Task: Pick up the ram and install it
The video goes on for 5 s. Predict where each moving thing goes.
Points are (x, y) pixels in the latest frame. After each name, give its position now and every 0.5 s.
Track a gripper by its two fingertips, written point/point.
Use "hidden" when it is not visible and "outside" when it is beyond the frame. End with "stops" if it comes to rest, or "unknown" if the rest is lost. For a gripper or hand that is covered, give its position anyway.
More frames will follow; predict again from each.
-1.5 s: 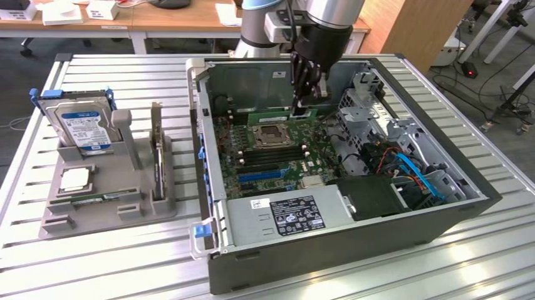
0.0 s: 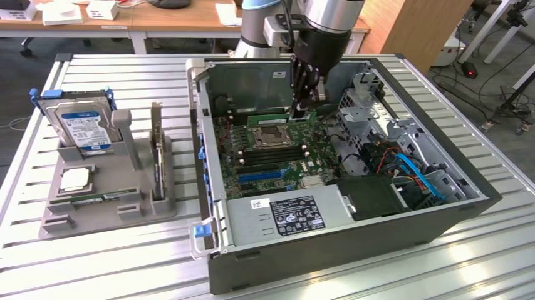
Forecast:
green RAM stick: (281, 118) (281, 120) (280, 122) (280, 124) (280, 125) (280, 126) (280, 127) stops
gripper: (296, 115)/(296, 115) (295, 116)/(296, 116) (295, 118)/(295, 118) (294, 120)/(295, 120) (294, 121)/(294, 122) (294, 123)/(294, 123) (294, 123)/(294, 123) (293, 124)/(293, 124) stops

